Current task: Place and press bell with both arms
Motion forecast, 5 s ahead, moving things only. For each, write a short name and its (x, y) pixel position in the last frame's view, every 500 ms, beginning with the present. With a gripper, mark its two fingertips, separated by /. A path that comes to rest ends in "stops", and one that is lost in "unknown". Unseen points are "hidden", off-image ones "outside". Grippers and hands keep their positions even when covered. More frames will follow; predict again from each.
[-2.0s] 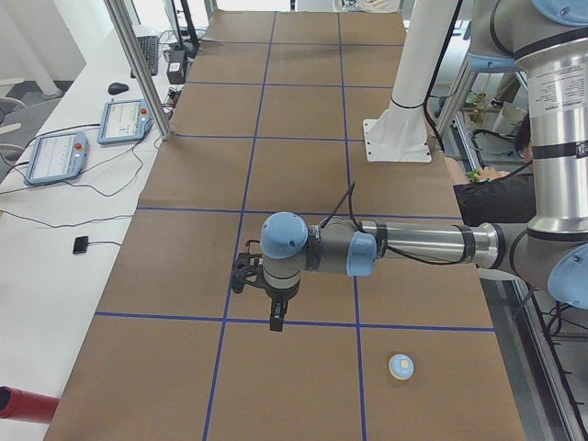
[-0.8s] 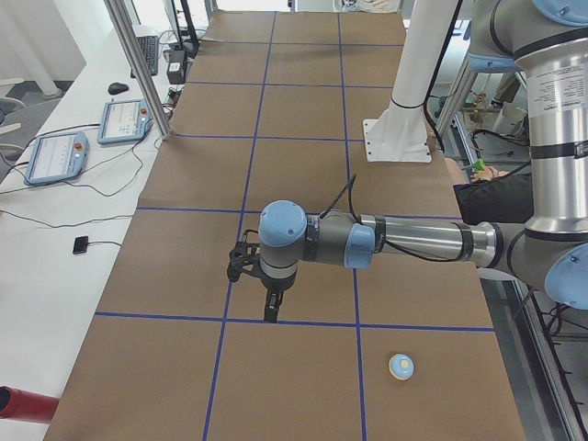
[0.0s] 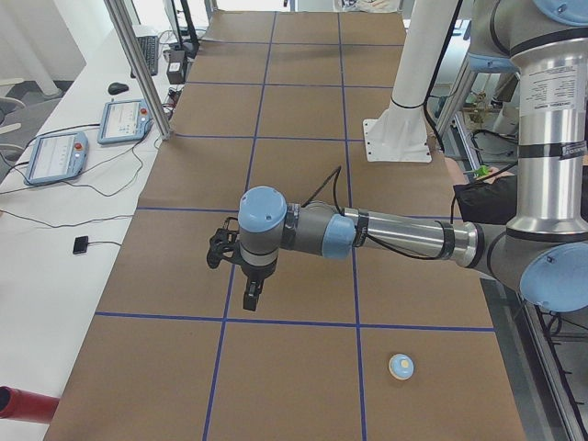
robot's left gripper: (252, 305)/(261, 273) (257, 307)/(266, 275) (290, 337)/(298, 305) (337, 367)/(340, 333) (358, 370)/(362, 337) (373, 374)/(377, 342) (390, 377)/(393, 345) (397, 379)/(399, 346) (397, 376)/(398, 344) (400, 383)/(402, 350) (396, 383)/(398, 351)
robot's right gripper: (284, 8)/outside (280, 17)/(276, 9) (279, 23)/(275, 15) stops

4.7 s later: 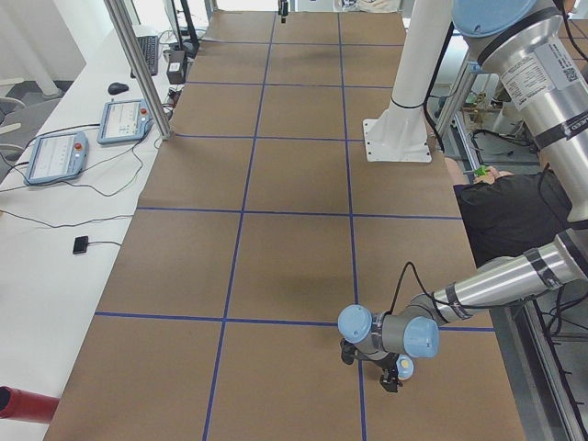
blue and white call bell: (401, 367) (401, 367) (401, 367) (401, 367) (401, 367) (401, 367) (401, 366) (400, 357) (398, 349) (369, 330) (328, 306)
robot's left gripper: (399, 384)/(401, 352) (395, 383)/(397, 351) (396, 383)/(398, 352) (398, 384)/(400, 352) (399, 382)/(401, 354) (400, 381)/(402, 353) (400, 380)/(402, 354) (400, 377)/(402, 354) (399, 365)/(403, 342) (378, 344)/(382, 322) (327, 318)/(330, 297)

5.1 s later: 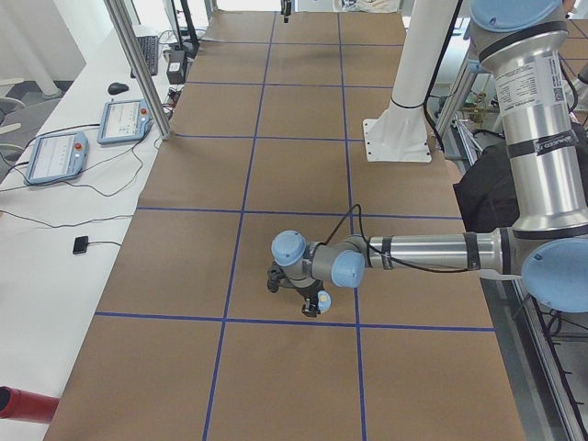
blue and white call bell: (321, 301) (300, 251) (280, 200) (261, 151) (268, 141) (273, 134) stops
robot's left gripper: (317, 311)/(320, 291) (270, 260)/(274, 242) (255, 201)/(257, 187) (260, 159)/(260, 148) (267, 151)/(266, 140) (274, 140)/(273, 130) (277, 142)/(276, 132) (278, 142)/(277, 131) (267, 133)/(266, 118) (239, 136)/(239, 119) (218, 180)/(223, 160)
robot's right gripper: (285, 23)/(282, 16) (285, 23)/(282, 16) (284, 23)/(281, 16) (284, 23)/(281, 16) (284, 23)/(281, 16) (284, 23)/(281, 16) (284, 23)/(281, 16) (284, 23)/(281, 16) (282, 23)/(279, 15) (273, 23)/(272, 18) (267, 33)/(265, 28)

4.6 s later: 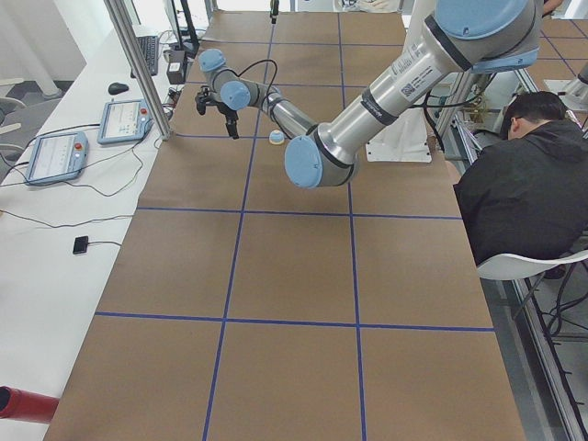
robot's left gripper: (236, 139)/(237, 122) (217, 187)/(222, 166) (215, 251)/(226, 226) (251, 310)/(262, 280) (266, 320)/(275, 289) stops
robot's right gripper: (273, 24)/(271, 18) (266, 35)/(265, 30) (262, 52)/(261, 45) (265, 72)/(265, 63) (270, 100)/(270, 90) (273, 119)/(273, 119) (274, 123)/(274, 123) (273, 127)/(273, 127) (275, 130)/(275, 130) stops

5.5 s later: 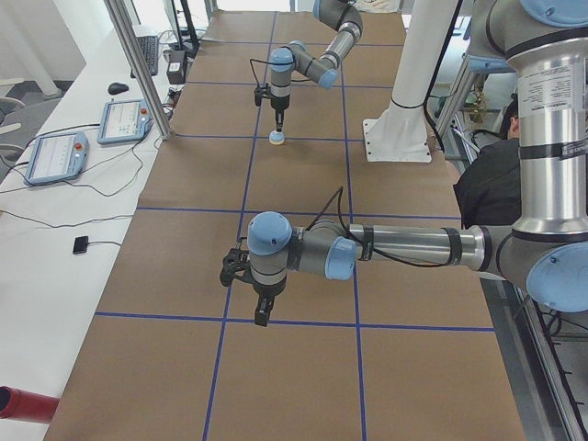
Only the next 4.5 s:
robot's left gripper: (265, 320)/(274, 289) (265, 320)/(274, 289) (266, 322)/(274, 290) (271, 313)/(278, 281) (276, 307)/(282, 275) (276, 316)/(281, 283) (273, 312)/(279, 279) stops
robot's right gripper: (276, 131)/(276, 131) (269, 121)/(269, 120) (259, 91)/(260, 84) (253, 56)/(251, 47) (262, 24)/(259, 16) (283, 10)/(281, 2) (289, 8)/(288, 0) stops

